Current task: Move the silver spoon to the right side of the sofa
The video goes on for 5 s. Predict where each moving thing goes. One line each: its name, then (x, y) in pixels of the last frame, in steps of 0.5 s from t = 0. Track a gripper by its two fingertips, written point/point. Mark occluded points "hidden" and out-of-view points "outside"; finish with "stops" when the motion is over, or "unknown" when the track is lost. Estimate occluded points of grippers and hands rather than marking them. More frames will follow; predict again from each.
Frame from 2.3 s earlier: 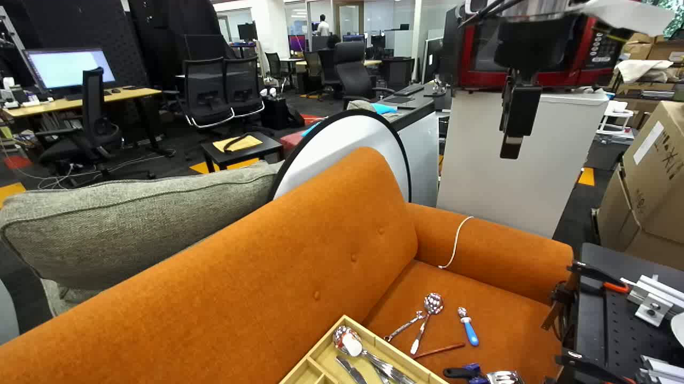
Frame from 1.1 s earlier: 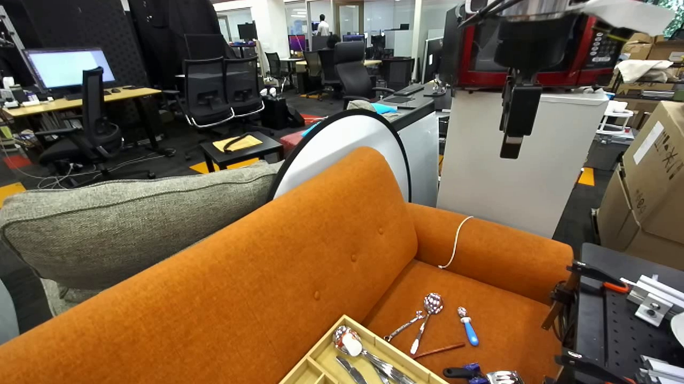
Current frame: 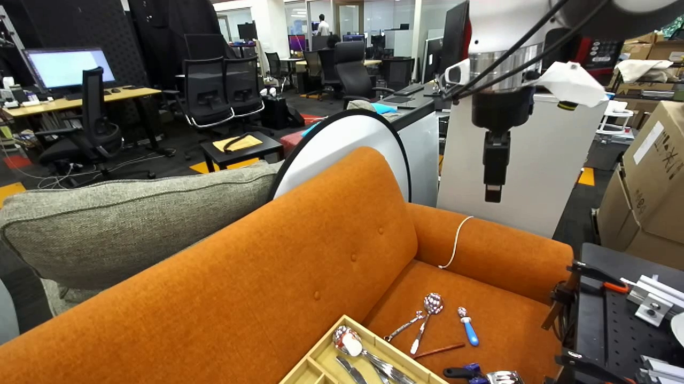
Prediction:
gripper: (492, 173)/(491, 198) (490, 178)/(488, 203) (483, 200)/(479, 224) (478, 235)/(472, 260) (477, 232)/(470, 256) (472, 246)/(463, 269) (460, 270)/(447, 291) (455, 274)/(442, 295) (454, 276)/(441, 297) (444, 292)/(430, 313) (438, 300)/(423, 320)

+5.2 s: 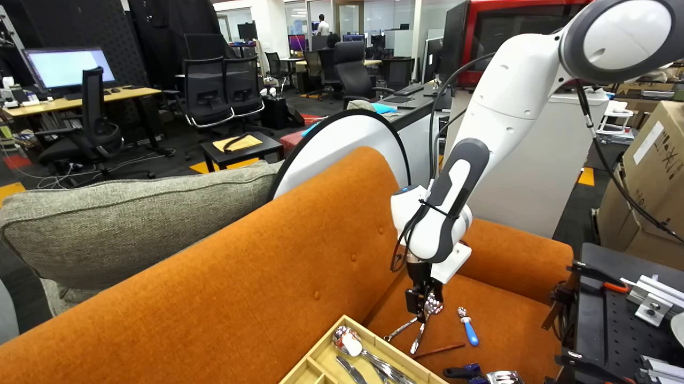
gripper: (438, 300)/(423, 320) (435, 301)/(419, 320) (437, 307)/(416, 321) (435, 313)/(411, 323) (436, 315)/(411, 324) (436, 322)/(407, 323) (436, 322)/(407, 324) (433, 321)/(405, 319) (432, 328)/(405, 321) (432, 327)/(405, 320) (441, 333)/(413, 326)

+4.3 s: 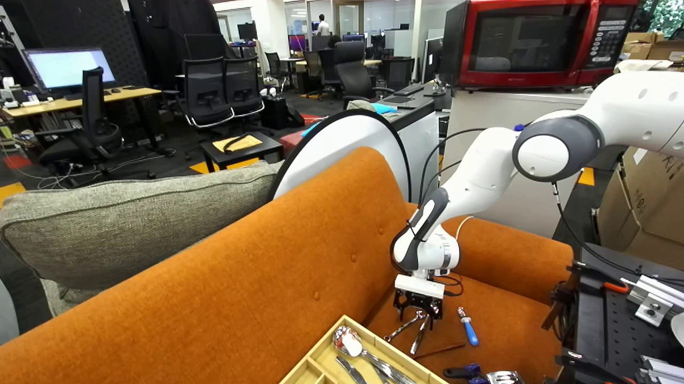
silver slotted spoon: (426, 320) (426, 320) (426, 320) (426, 320) (426, 322) (426, 322) (431, 318) (439, 312) (446, 306) (446, 301) (439, 304)
gripper: (431, 327)/(404, 319) (438, 331)/(411, 324) (441, 334)/(413, 327) (435, 335)/(417, 330) (428, 334)/(424, 333) (428, 334)/(424, 333) (425, 326)/(422, 325) (435, 325)/(432, 324) (454, 314)/(450, 315) (457, 312)/(454, 313) (448, 310)/(445, 312)

